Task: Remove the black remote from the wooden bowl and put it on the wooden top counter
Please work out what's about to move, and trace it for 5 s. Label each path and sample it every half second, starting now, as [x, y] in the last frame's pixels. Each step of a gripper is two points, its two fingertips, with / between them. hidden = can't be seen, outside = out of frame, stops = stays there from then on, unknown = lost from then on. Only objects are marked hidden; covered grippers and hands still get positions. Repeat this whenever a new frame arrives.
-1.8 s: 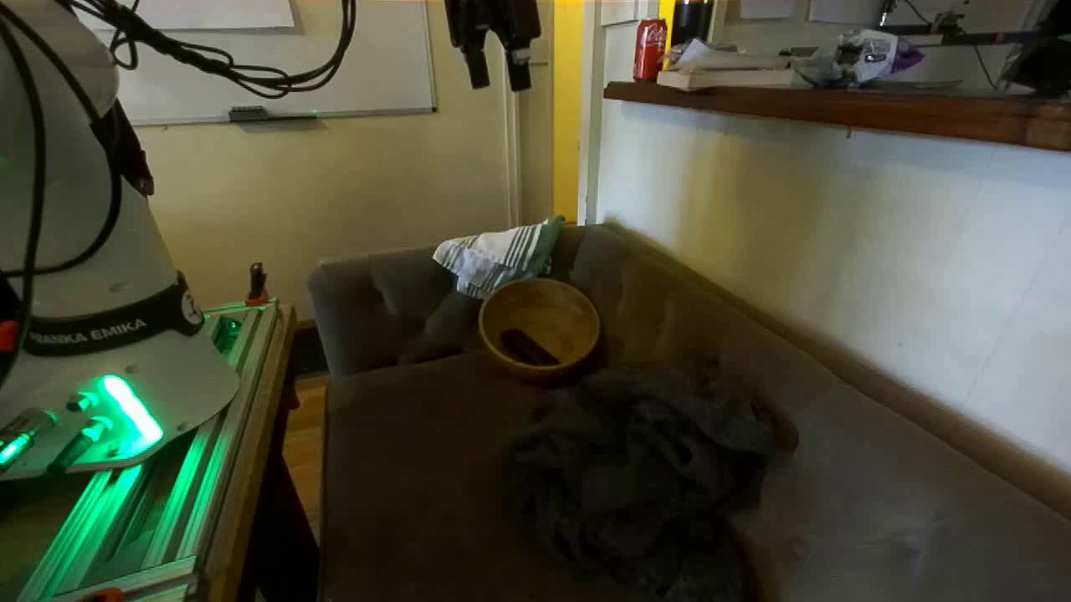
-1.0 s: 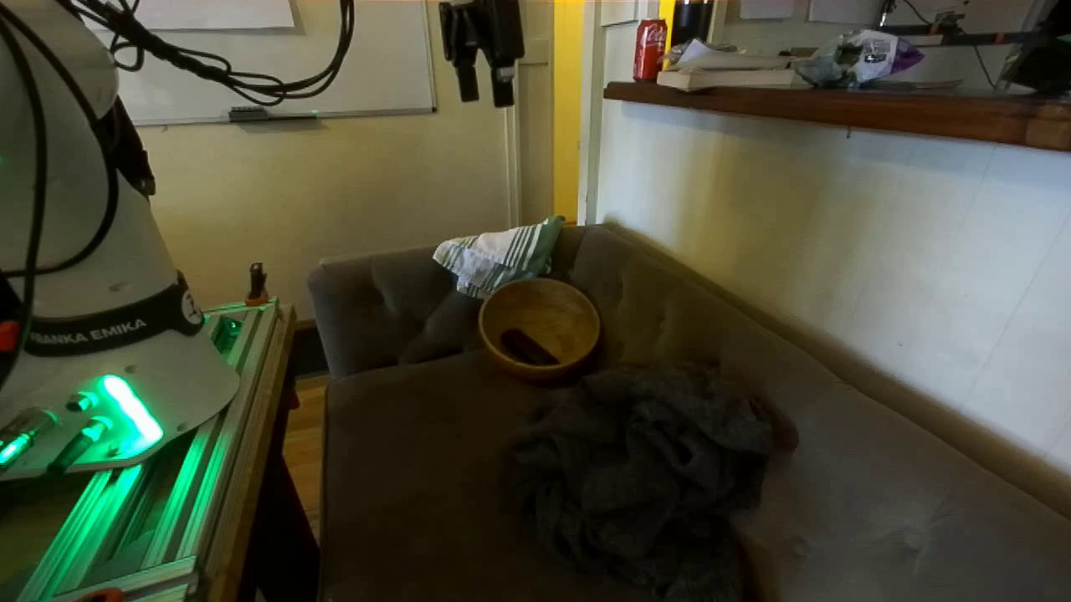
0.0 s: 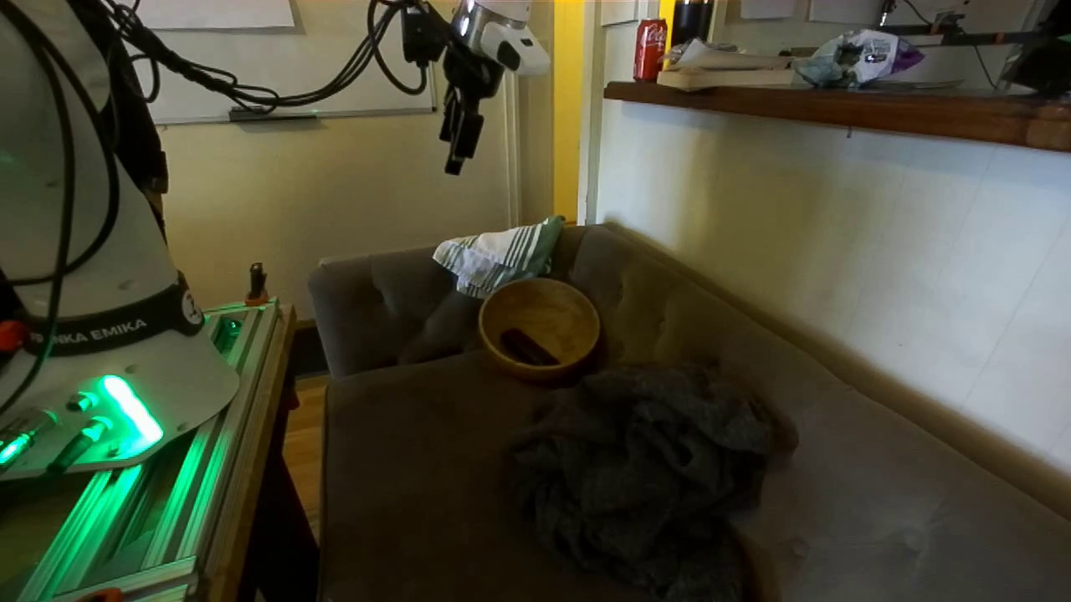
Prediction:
gripper: [453, 174]/[448, 144] [452, 185]/[456, 152] [427, 259]/[440, 223] [403, 257]/[407, 225] [405, 249]/[391, 216] [452, 243]/[421, 216] [506, 253]/[467, 237] [529, 283]/[492, 275] [542, 289]/[507, 285] [549, 310]/[521, 316] [531, 328]/[505, 333]

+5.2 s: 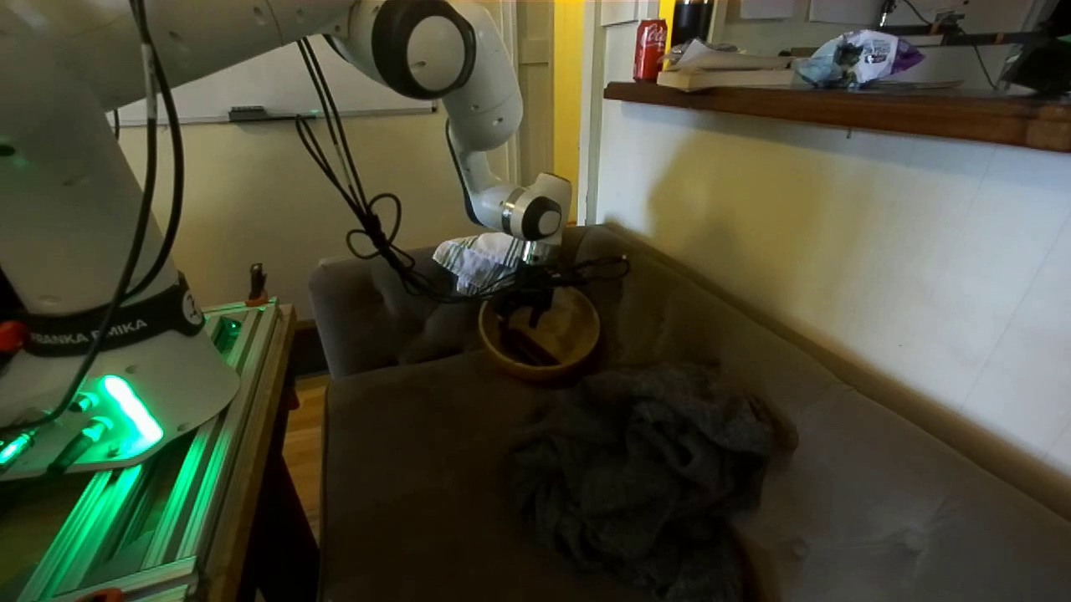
gripper: [533, 328]/[505, 331] [538, 327]/[510, 331] [545, 334]/[515, 336] [548, 343]/[516, 344] [550, 347]/[519, 346] [551, 344]/[521, 346] [556, 350]/[527, 354] [550, 356]/[530, 359] [555, 357]/[535, 359] [573, 348]/[551, 349] [570, 336]/[547, 338]

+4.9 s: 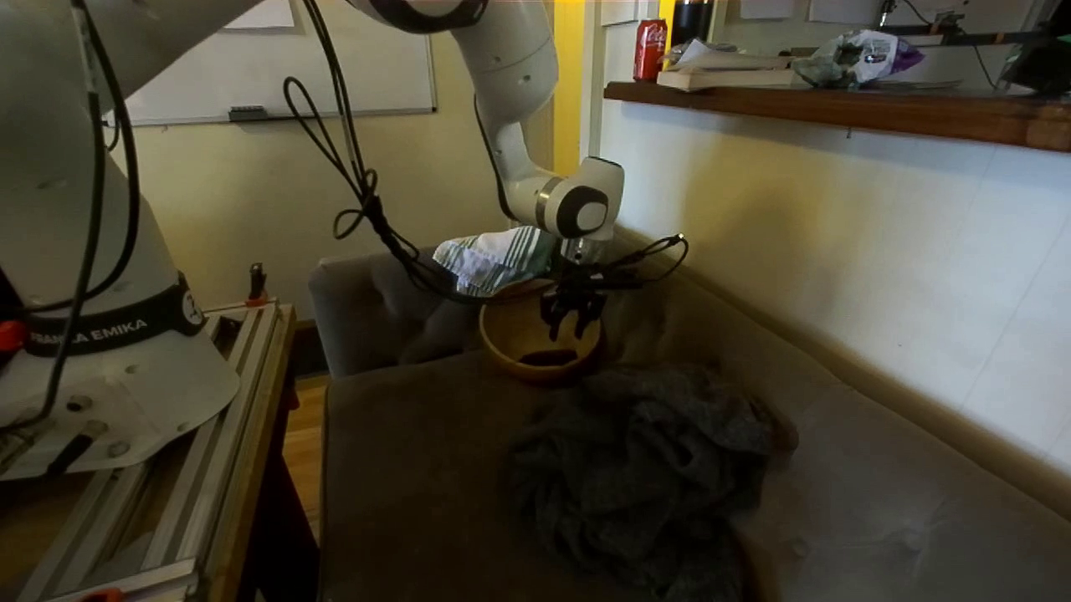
black remote: [547, 358] [547, 358] [547, 358] [547, 358] [547, 358] [547, 358] [547, 358] [549, 359] [554, 358] [566, 341] [581, 318]
gripper: [578, 338]/[555, 340] [545, 326]/[510, 333] [537, 298]/[501, 309] [540, 299]/[503, 308] [551, 301]/[518, 310] [571, 325]/[538, 333] [579, 346]/[545, 351] [581, 356]/[548, 360] [580, 362]/[555, 365] [575, 353]/[564, 355] [593, 333]/[584, 335]

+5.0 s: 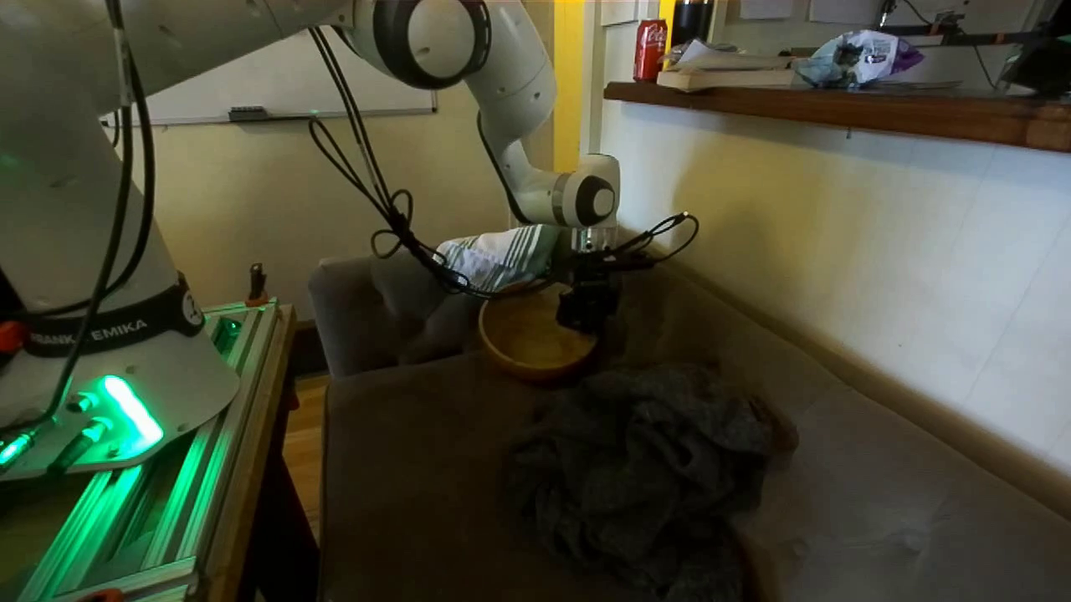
black remote: [581, 318] [598, 307] [611, 301] [614, 249] [618, 203] [618, 199] [635, 166] [676, 76] [690, 31] [691, 32] [699, 14]
gripper: [593, 333]/[584, 335] [607, 325]/[597, 326] [618, 312]/[605, 312] [628, 262]/[614, 263] [626, 218]/[612, 220] [622, 219]/[607, 222] [642, 198]/[626, 203] [697, 92]/[680, 101] [710, 45]/[693, 55] [710, 57]/[692, 67] [723, 36]/[705, 45]

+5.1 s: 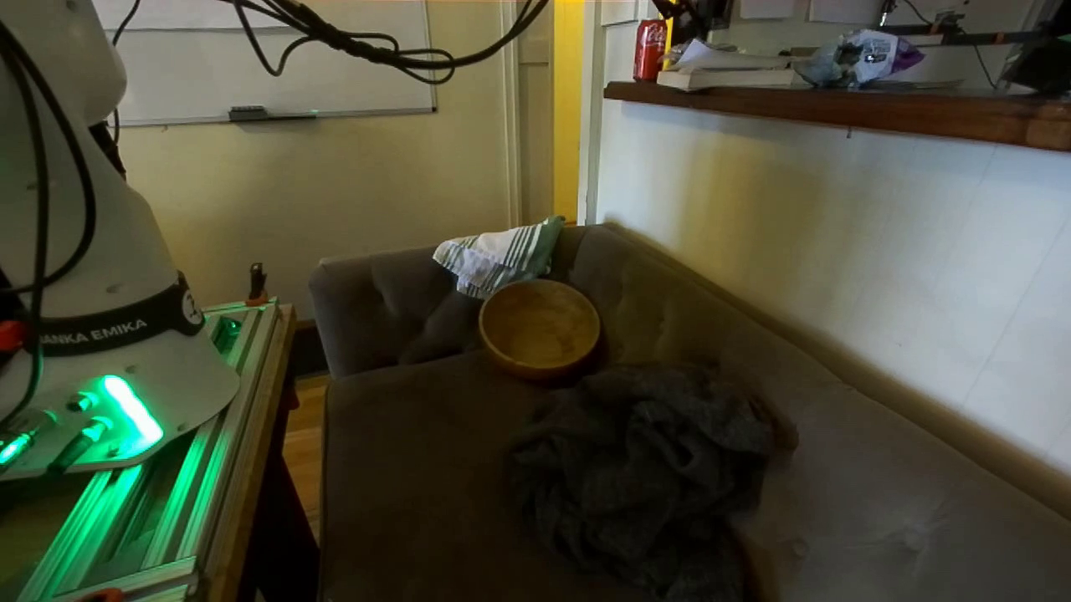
black remote: [703, 7] [717, 4] [728, 7] [728, 10] [703, 12] [696, 21] [705, 16] [716, 11] [729, 13] [761, 22] [766, 29]
gripper: [728, 25]/[710, 34] [738, 18]/[720, 27] [742, 18]/[723, 27] [723, 18]/[706, 26] [694, 27]/[680, 30] [685, 41]/[673, 44] [685, 39]/[676, 41] [697, 35]/[689, 36] [714, 40]/[707, 41] [750, 52]/[741, 53] [754, 56]/[743, 59]

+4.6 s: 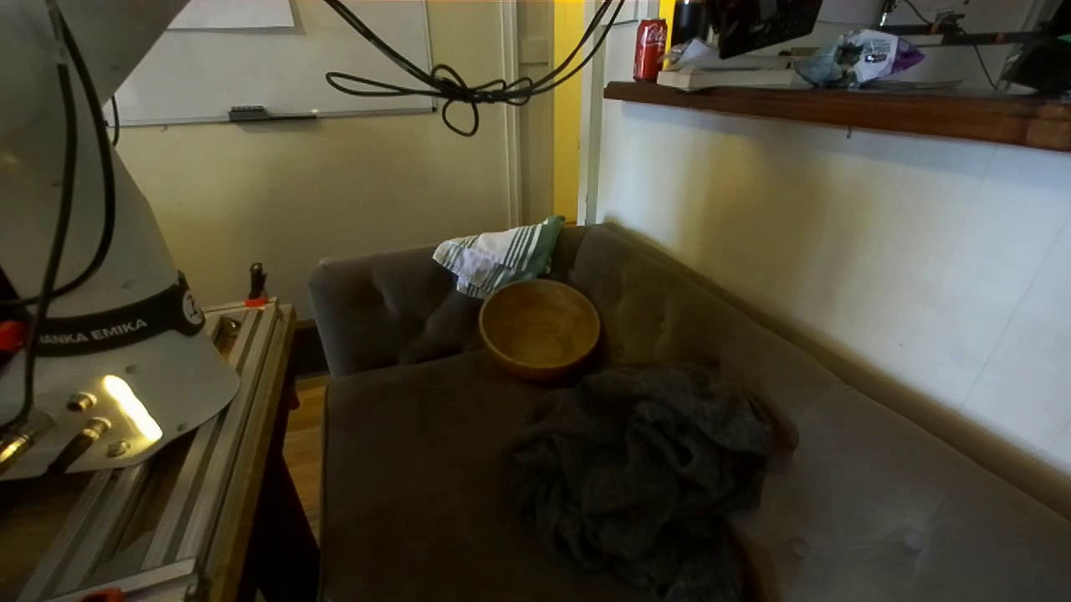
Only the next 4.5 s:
black remote: [768, 23] [766, 30] [764, 37] [772, 41] [775, 46] [766, 61] [759, 74] stops
gripper: [754, 51]/[745, 53] [753, 59]/[742, 62] [752, 65]/[742, 68] [759, 71]/[749, 73] [766, 72]/[758, 74] [751, 78]/[739, 80] [754, 72]/[731, 77] [761, 46]/[730, 53] outside outside/[821, 4]

